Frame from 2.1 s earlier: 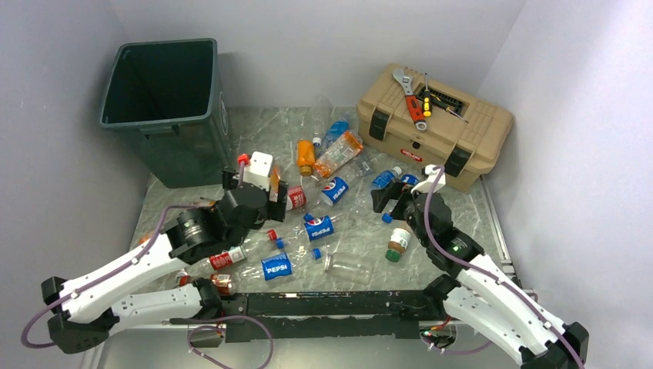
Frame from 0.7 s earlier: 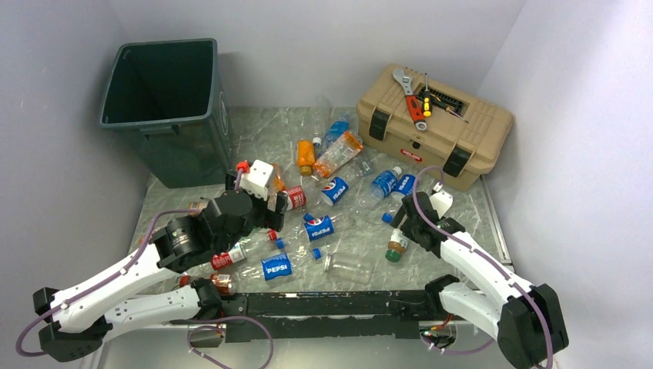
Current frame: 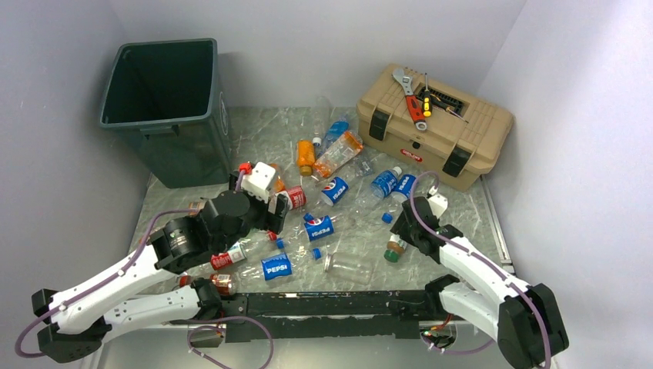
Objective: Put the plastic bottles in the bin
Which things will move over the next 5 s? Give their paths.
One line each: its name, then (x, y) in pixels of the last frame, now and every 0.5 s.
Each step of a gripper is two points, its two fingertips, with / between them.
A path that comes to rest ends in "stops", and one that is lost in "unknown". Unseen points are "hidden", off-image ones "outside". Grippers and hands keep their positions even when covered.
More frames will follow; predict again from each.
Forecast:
green-capped coffee bottle: (399, 237) (385, 197) (369, 195) (354, 193) (343, 192) (340, 190) (312, 176) (319, 195) (335, 212) stops
robot's left gripper: (260, 190)/(288, 205) (273, 196)/(298, 216) (316, 203)/(330, 231) (335, 201)/(347, 228) (347, 215)/(353, 230) (345, 218)/(351, 232) (311, 190)/(321, 207) (306, 186)/(307, 205) (311, 179)/(304, 190) (313, 184)/(305, 194) (314, 187)/(306, 196)
robot's right gripper: (397, 226)/(411, 234) (376, 190)/(389, 191) (345, 183)/(348, 177) (345, 186)/(345, 178) (340, 192)/(339, 183) (338, 196)/(337, 183) (350, 196)/(359, 178) (357, 185)/(375, 171) (342, 215)/(364, 201) (331, 228)/(349, 211) (334, 237)/(342, 228)

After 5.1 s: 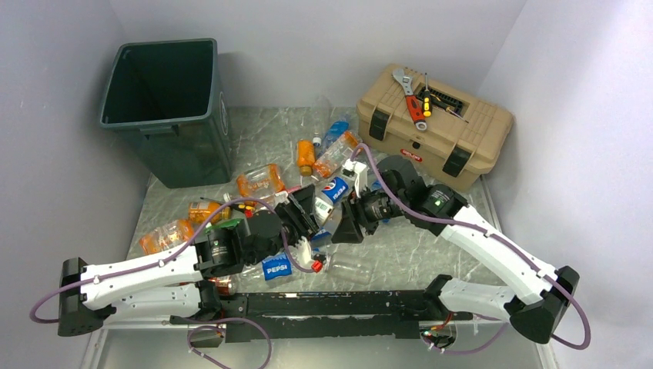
green-capped coffee bottle: (334, 215) (338, 201) (342, 187) (344, 178) (342, 178) (297, 143) (213, 84) (175, 71) hidden hidden hidden
robot's left gripper: (314, 187)/(306, 197) (304, 171)/(309, 200) (314, 177)/(340, 205) (317, 163)/(338, 169) (341, 173)/(352, 177) (310, 141)/(326, 148) (178, 57)/(208, 58) (157, 51)/(181, 47) (162, 70)/(181, 64) (172, 63)/(209, 55) (251, 125)/(286, 137)
robot's right gripper: (333, 238)/(341, 228) (357, 216)/(367, 204) (348, 208)/(358, 198) (343, 205)/(349, 194) (340, 207)/(346, 196) (346, 203)/(363, 186) (356, 210)/(377, 203) (355, 217)/(375, 208) (357, 218)/(378, 207) (356, 217)/(379, 207) (367, 200)/(395, 196)

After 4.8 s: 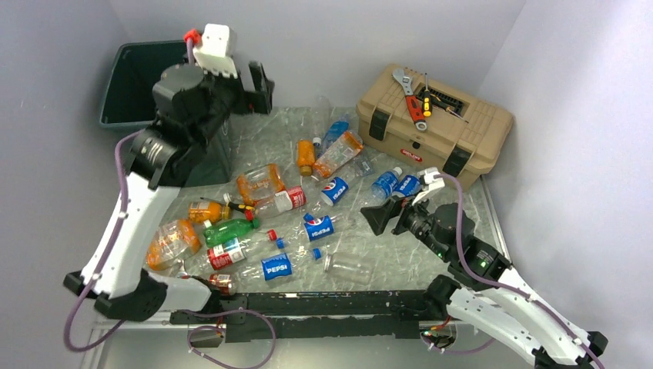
Pepsi bottle with blue cap: (403, 191) (403, 191) (403, 191) (403, 191) (405, 194) (378, 195) (333, 235) stops
robot's left gripper: (232, 76)/(272, 82) (271, 188)/(297, 203) (278, 196)/(300, 213) (278, 196)/(300, 213) (277, 196)/(300, 212) (276, 195)/(298, 212) (298, 199)/(311, 221) (284, 193)/(292, 232) (293, 188)/(293, 226) (305, 201)/(298, 235) (305, 209)/(302, 227)
robot's right gripper: (362, 207)/(387, 200) (369, 208)/(397, 211) (392, 201)/(416, 216) (402, 193)/(420, 210) (399, 193)/(411, 203) (385, 190)/(397, 194) (334, 247)/(341, 236) (325, 246)/(332, 234) stops

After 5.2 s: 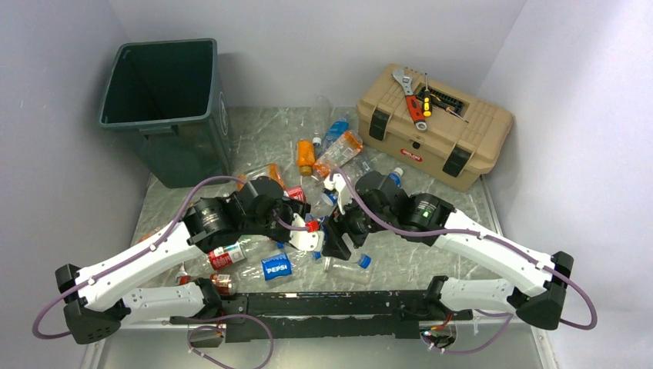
Pepsi bottle with blue cap: (329, 235) (331, 226) (337, 195) (349, 193) (347, 191) (345, 195) (343, 201) (342, 203) (342, 202) (322, 177) hidden
robot's left gripper: (305, 208)/(302, 228) (300, 207)/(303, 228) (306, 192)/(317, 210) (335, 206)/(341, 222) (334, 205)/(339, 221) (319, 202)/(330, 230) (294, 138)/(318, 166) (330, 159)/(354, 178) (343, 167)/(350, 173) (330, 157)/(339, 164) (208, 37)/(226, 43)
robot's right gripper: (323, 253)/(336, 232) (359, 228)/(375, 198) (353, 223)/(370, 198) (329, 213)/(339, 187) (330, 206)/(333, 189) (339, 208)/(342, 194) (336, 218)/(344, 207) (330, 220)/(339, 209) (330, 219)/(339, 209) (335, 221)/(355, 201) (366, 221)/(386, 207)

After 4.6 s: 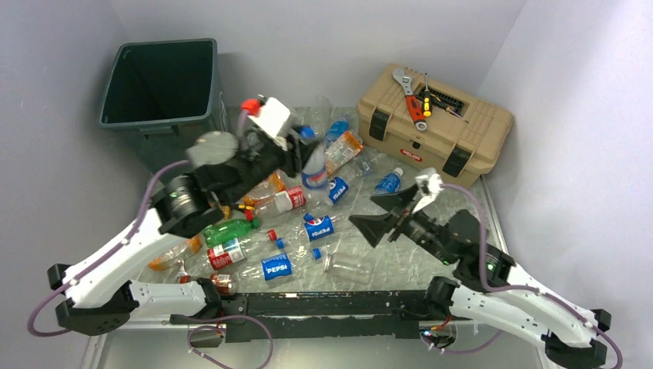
Pepsi bottle with blue cap: (314, 167) hidden hidden (187, 81) hidden hidden hidden hidden hidden hidden hidden
robot's left gripper: (312, 129)/(322, 137) (187, 15)/(207, 19) outside (150, 33)/(163, 30) (147, 39)/(187, 31) (258, 68)/(298, 83) (278, 205)/(301, 225) (293, 214)/(310, 237) stops
robot's right gripper: (350, 215)/(371, 196) (365, 224)/(385, 212) (365, 229)/(386, 217) (368, 230)/(389, 218) (367, 229)/(388, 218) (359, 225)/(385, 216) (340, 249)/(364, 237) (333, 272)/(355, 253) (340, 279)/(361, 260) (339, 280)/(362, 263) (341, 285)/(365, 269)

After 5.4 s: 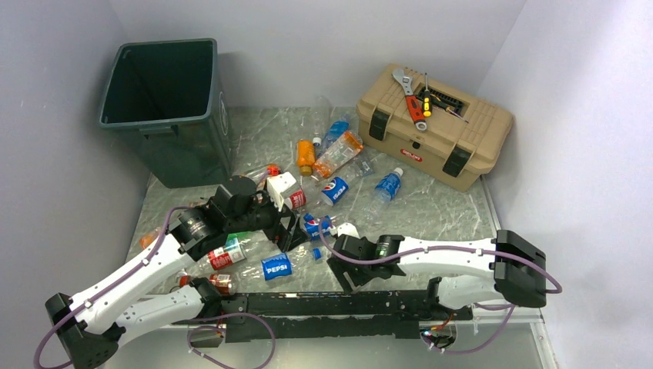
clear jar with silver lid: (348, 267) (337, 246) (323, 222) (323, 217) (322, 216) (317, 213) (264, 153) (193, 84) (186, 84) (181, 85) hidden
robot's left gripper: (293, 214)/(310, 237) (282, 202)/(302, 223) (312, 183)/(327, 202) (324, 193)/(335, 211) (327, 204)/(336, 221) (323, 203)/(333, 222) (254, 100)/(285, 118) (163, 47)/(200, 45) (149, 64)/(178, 54) (154, 71)/(187, 61) (207, 45)/(247, 48)
robot's right gripper: (344, 286)/(365, 271) (323, 256)/(340, 241) (310, 241)/(324, 222) (311, 238)/(324, 218) (309, 237)/(323, 218) (302, 243)/(320, 217) (330, 234)/(351, 212) (344, 229)/(367, 213) (348, 239)/(370, 221) (349, 239)/(372, 222) (349, 227)/(376, 215)

